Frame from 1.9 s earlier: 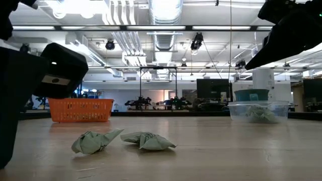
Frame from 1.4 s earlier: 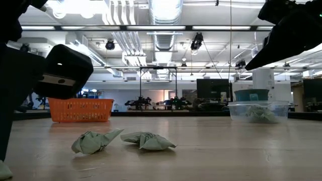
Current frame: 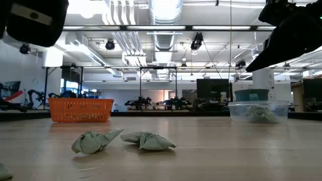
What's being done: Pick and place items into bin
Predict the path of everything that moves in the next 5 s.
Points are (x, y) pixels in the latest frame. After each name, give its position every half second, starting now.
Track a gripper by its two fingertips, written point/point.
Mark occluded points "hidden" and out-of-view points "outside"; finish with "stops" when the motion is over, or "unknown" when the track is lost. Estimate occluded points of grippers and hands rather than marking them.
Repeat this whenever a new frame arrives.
crumpled green packet: (1, 171) (2, 171) (3, 170) (8, 165) (35, 146) (67, 125) (90, 97) (88, 68) (84, 71) hidden hidden
crumpled green packet: (95, 142) (95, 142) (95, 142) (95, 142) (99, 140) (105, 139) (109, 138) stops
robot's left gripper: outside (7, 93)/outside (27, 128)/outside (40, 148)/outside (39, 164)/outside (48, 144)/(42, 145) (85, 109)/(85, 109) (85, 67)/(85, 67) (82, 68)/(82, 68) (82, 78)/(83, 82) (111, 70)/(105, 69)

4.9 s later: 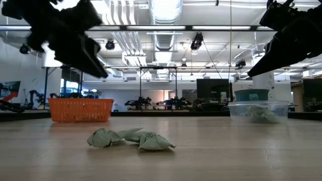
crumpled green packet: (109, 138) (109, 138) (109, 138) (109, 138) (110, 137) (119, 136) (127, 111) (114, 77) hidden hidden hidden
crumpled green packet: (149, 141) (149, 141) (149, 141) (149, 141) (149, 141) (159, 142) (168, 144) stops
robot's left gripper: (105, 77)/(102, 77) (113, 89)/(101, 87) (117, 104)/(100, 109) (118, 113)/(102, 117) (115, 132)/(97, 139) (115, 140)/(106, 145) (124, 124)/(124, 124) (105, 77)/(105, 77) (94, 82)/(94, 82) (90, 85)/(91, 89) (103, 78)/(99, 80)
robot's right gripper: (249, 75)/(249, 75) (249, 76)/(249, 76) (249, 77)/(249, 77) (249, 77)/(249, 77) (250, 77)/(249, 77) (250, 78)/(249, 78) (250, 78)/(250, 78) (250, 78)/(250, 78) (250, 78)/(249, 79) (250, 80)/(250, 80) (252, 84)/(252, 84)

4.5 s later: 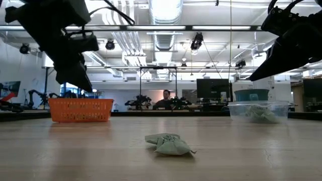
crumpled green packet: (169, 144) (169, 144) (169, 144) (169, 144) (169, 144) (169, 144) (169, 144) (173, 143) (172, 138) (161, 118) (134, 81)
robot's left gripper: (90, 85)/(91, 89) (103, 78)/(99, 80) (114, 61)/(96, 63) (151, 98)/(136, 104) (157, 121)/(141, 127) (157, 125)/(142, 132) (159, 124)/(145, 131) (172, 144)/(159, 154) (164, 151)/(163, 152) (173, 127)/(173, 127) (144, 77)/(144, 77)
robot's right gripper: (250, 80)/(250, 80) (252, 84)/(252, 84) (253, 85)/(253, 85) (253, 85)/(253, 85) (253, 86)/(253, 86) (254, 86)/(253, 86) (254, 86)/(253, 86) (254, 87)/(253, 87) (255, 88)/(254, 88) stops

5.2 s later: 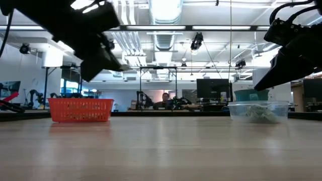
robot's left gripper: (122, 69)/(122, 69) (84, 80)/(84, 80) (80, 81)/(82, 84) (97, 62)/(99, 67) outside/(145, 1) outside (94, 12)/(94, 12) (79, 20)/(78, 18) (80, 26)/(78, 23) (80, 33)/(77, 31) (81, 28)/(77, 26)
robot's right gripper: (255, 89)/(255, 89) (255, 89)/(255, 89) (255, 90)/(255, 90) (246, 76)/(246, 76) (223, 19)/(222, 18) (227, 3)/(225, 4) (226, 32)/(225, 33) (239, 35)/(237, 37) (247, 37)/(245, 39) (248, 43)/(246, 45) (251, 36)/(249, 37)

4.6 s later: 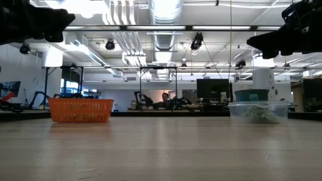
robot's left gripper: (76, 24)/(71, 21) (82, 29)/(78, 27) (81, 49)/(76, 48) (81, 52)/(76, 51) (81, 52)/(76, 51) (81, 51)/(76, 49) (82, 54)/(77, 51) stops
robot's right gripper: (248, 42)/(246, 44) (251, 36)/(249, 38) (252, 47)/(250, 49) (253, 57)/(251, 57) stops

